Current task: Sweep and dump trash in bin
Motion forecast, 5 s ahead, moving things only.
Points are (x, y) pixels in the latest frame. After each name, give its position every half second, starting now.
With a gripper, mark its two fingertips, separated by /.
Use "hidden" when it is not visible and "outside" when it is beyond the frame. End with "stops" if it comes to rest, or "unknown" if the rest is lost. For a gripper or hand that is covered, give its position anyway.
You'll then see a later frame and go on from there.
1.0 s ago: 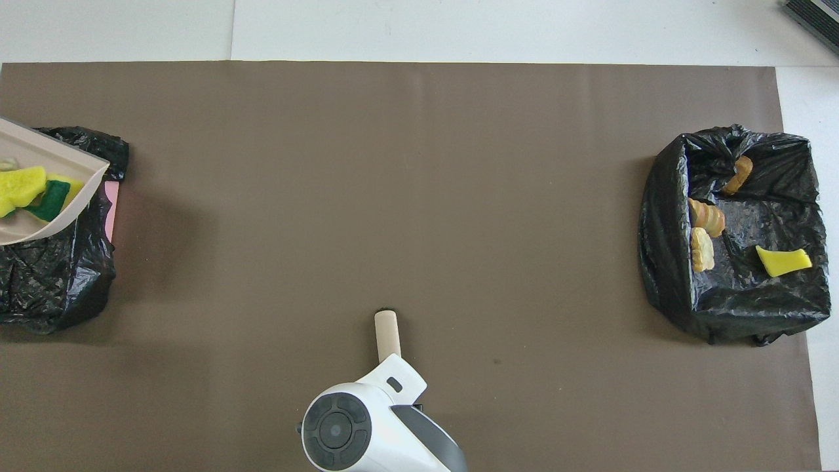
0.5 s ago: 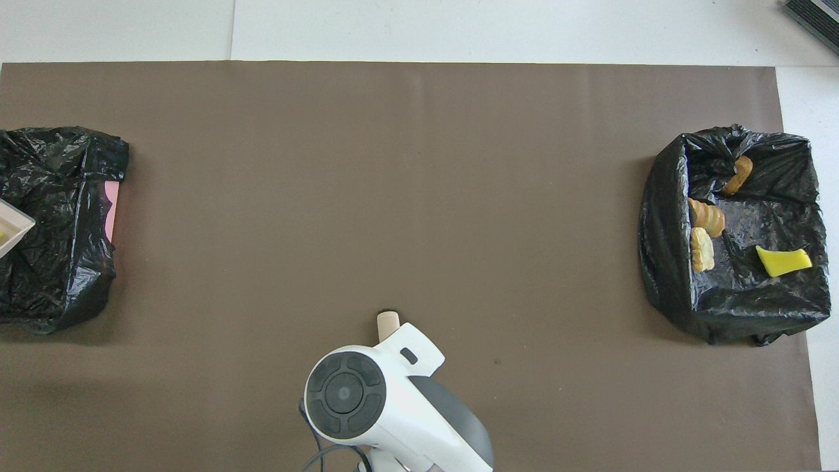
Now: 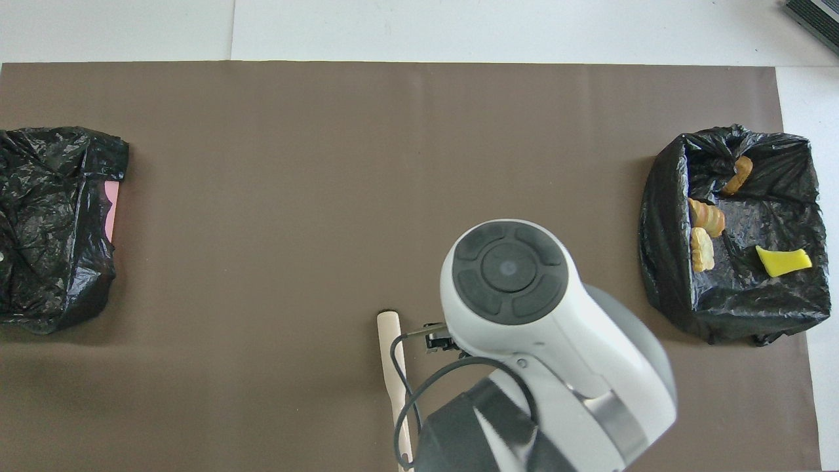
beige dustpan: hidden hidden hidden hidden hidden (55, 98) (182, 108) (341, 141) (395, 168) (410, 184) (414, 189)
green and yellow sponge: hidden (3, 248) (12, 263) (17, 267) stops
robot's left gripper: outside outside outside outside outside outside (173, 200)/(151, 198) (359, 227)/(342, 227) (418, 257)/(401, 257) (421, 265)/(405, 265) (425, 243)/(383, 246)
robot's right gripper: (515, 331)/(451, 343) (638, 258)/(569, 270) (743, 225)/(668, 234) (799, 219)/(723, 220) (823, 223)/(747, 220) stops

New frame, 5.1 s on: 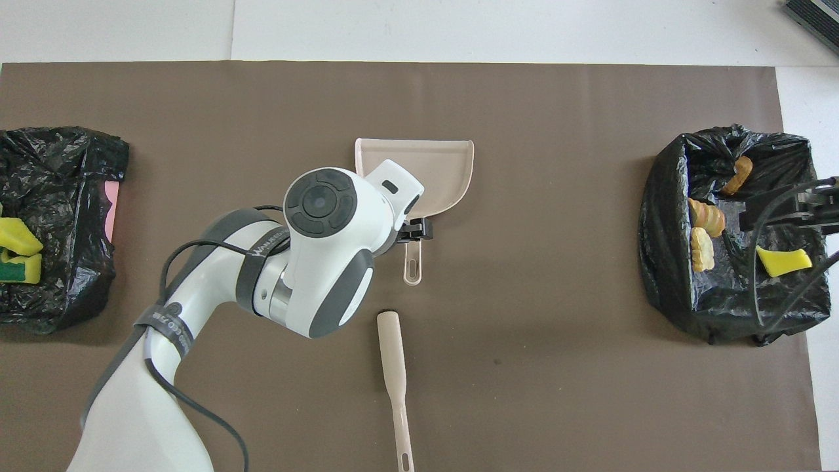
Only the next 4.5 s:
robot's left gripper: (414, 233)/(365, 238) (305, 206)/(251, 213) (204, 224)/(146, 227) (113, 233)/(53, 234) (46, 225)/outside (27, 209)/outside (52, 206)/outside (85, 229)/(5, 227) (80, 239)/outside (77, 238)/outside

